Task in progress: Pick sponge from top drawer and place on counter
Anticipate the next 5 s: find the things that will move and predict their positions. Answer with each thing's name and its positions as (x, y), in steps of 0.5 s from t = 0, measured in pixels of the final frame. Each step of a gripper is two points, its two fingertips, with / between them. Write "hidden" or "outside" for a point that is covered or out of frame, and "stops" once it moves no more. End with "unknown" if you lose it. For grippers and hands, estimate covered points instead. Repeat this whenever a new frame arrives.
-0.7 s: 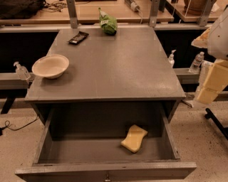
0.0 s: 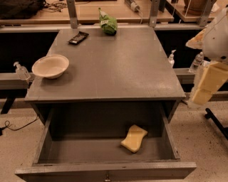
robot gripper: (186, 45)/(191, 107) (159, 50)/(171, 112) (145, 55)/(159, 116) (136, 61)/(155, 120) (131, 74)/(162, 128) (127, 86)/(170, 134) (124, 94)/(169, 137) (119, 106)/(164, 142) (110, 123)/(155, 148) (107, 129)/(150, 150) (110, 130)/(152, 150)

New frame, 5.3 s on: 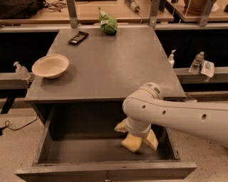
yellow sponge: (134, 139) (136, 140) (138, 141) (135, 135) (134, 133) (135, 124) (137, 115) (130, 101) (123, 88) (119, 86) (116, 84)
robot gripper: (114, 129)/(155, 150) (124, 134)/(148, 146) (128, 136)/(146, 145) (126, 129)/(144, 140) (125, 127)/(144, 138) (125, 118)/(145, 130) (125, 109)/(147, 121) (118, 97)/(139, 108) (112, 84)/(132, 94) (103, 76)/(134, 90) (94, 68)/(136, 85)

